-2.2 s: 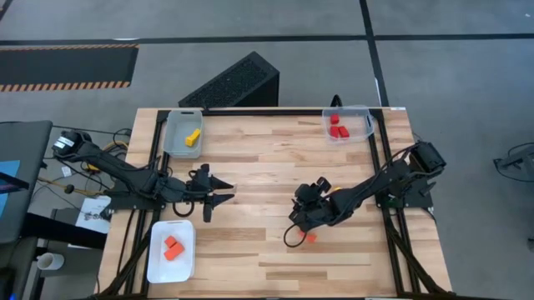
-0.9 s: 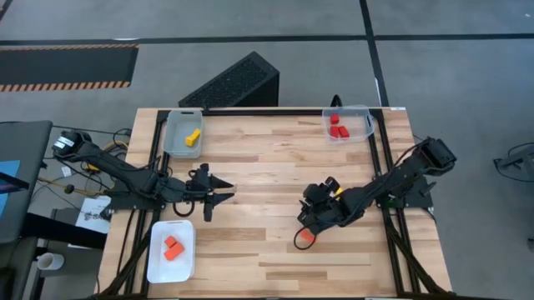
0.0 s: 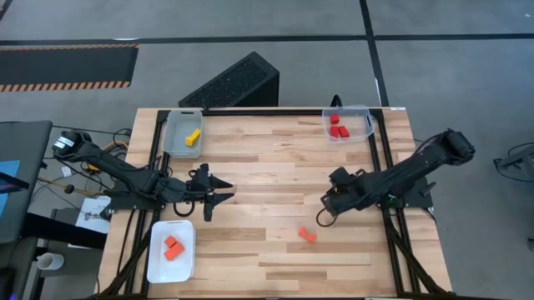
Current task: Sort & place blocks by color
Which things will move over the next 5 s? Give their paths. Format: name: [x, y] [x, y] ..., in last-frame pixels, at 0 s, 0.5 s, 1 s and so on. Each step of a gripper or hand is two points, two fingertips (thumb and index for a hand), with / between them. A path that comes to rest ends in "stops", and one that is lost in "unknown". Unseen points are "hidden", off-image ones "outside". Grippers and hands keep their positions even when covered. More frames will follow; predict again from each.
yellow cylinder block: hidden hidden hidden [335, 197] [319, 195] [292, 193] [286, 193] [280, 194] [275, 192] [267, 185] [231, 153]
robot's left gripper: [233, 186]/[234, 194] [233, 187]/[234, 194] [233, 186]/[234, 194] [233, 187]/[234, 194] [233, 186]/[234, 194] [237, 180]/[237, 191] [269, 185]/[268, 202] [285, 187]/[285, 206] [285, 192]/[285, 197] [280, 189]/[280, 194] [223, 143]/[227, 147]
robot's right gripper: [332, 189]/[343, 182] [342, 188]/[354, 183] [337, 196]/[349, 190] [335, 203]/[344, 198] [323, 198]/[328, 196] [291, 200]/[293, 194] [276, 199]/[277, 192] [274, 202]/[275, 195] [273, 202]/[275, 195] [273, 207]/[276, 193] [274, 208]/[279, 191]

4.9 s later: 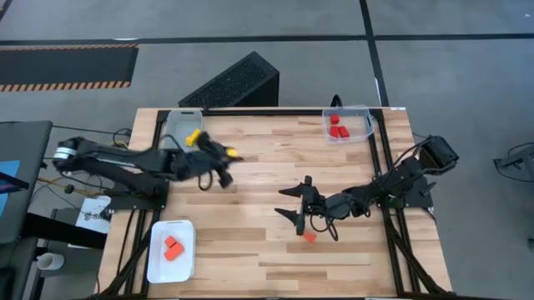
yellow cylinder block: [231, 153] hidden hidden hidden [192, 147] [193, 146] stops
robot's left gripper: [237, 151]/[239, 156] [198, 135]/[203, 138] [188, 139]/[192, 140] [189, 140]/[195, 143] [202, 136]/[208, 140] [224, 146]/[224, 156] [253, 185]/[249, 203] [289, 205]/[286, 224] [308, 231]/[301, 247] [311, 231]/[304, 246] [303, 233]/[302, 234]
robot's right gripper: [274, 209]/[279, 192] [274, 206]/[279, 189] [274, 206]/[279, 189] [274, 206]/[279, 189] [274, 205]/[279, 188] [275, 203]/[280, 187] [294, 199]/[300, 181] [307, 198]/[316, 181] stops

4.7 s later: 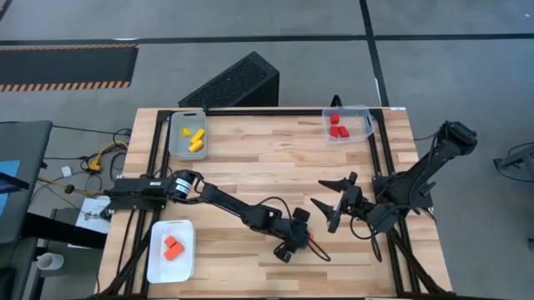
orange arch block: [305, 235] hidden hidden [203, 214] [180, 232] hidden hidden hidden [179, 232] stops
robot's left gripper: [308, 233]/[304, 242] [293, 226]/[293, 228] [258, 225]/[258, 227] [207, 215]/[207, 216] [178, 232]/[178, 234] [179, 233]/[179, 235] [180, 232]/[180, 237] [198, 235]/[197, 249] [211, 215]/[210, 228] [212, 207]/[212, 211] [212, 205]/[212, 205]
robot's right gripper: [311, 199]/[319, 181] [311, 199]/[319, 181] [311, 200]/[319, 182] [311, 200]/[319, 183] [311, 199]/[319, 182] [311, 199]/[319, 182] [310, 197]/[318, 180] [306, 197]/[314, 180] [300, 193]/[306, 177] stops

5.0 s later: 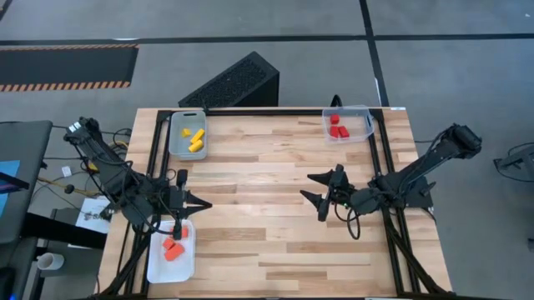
robot's left gripper: [212, 205]/[212, 205] [212, 203]/[212, 203] [212, 202]/[212, 203] [211, 200]/[211, 200] [204, 187]/[204, 187] [208, 189]/[208, 189] [205, 185]/[205, 185] [205, 190]/[205, 190] [214, 192]/[214, 192] [199, 184]/[199, 184] [197, 187]/[196, 187]
robot's right gripper: [300, 191]/[307, 176] [300, 191]/[308, 175] [300, 185]/[309, 171] [302, 182]/[307, 172] [319, 165]/[320, 163] [341, 162]/[341, 161] [330, 172]/[330, 172] stops

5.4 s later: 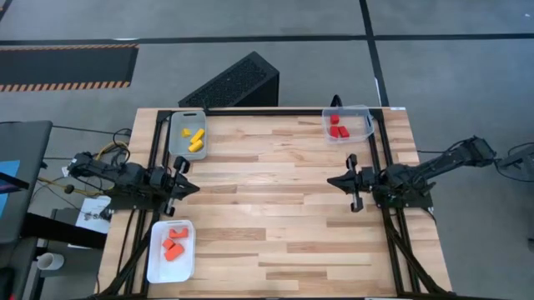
human hand: outside outside outside outside outside outside outside [345, 296]/[352, 283] [361, 298]/[365, 287] outside outside

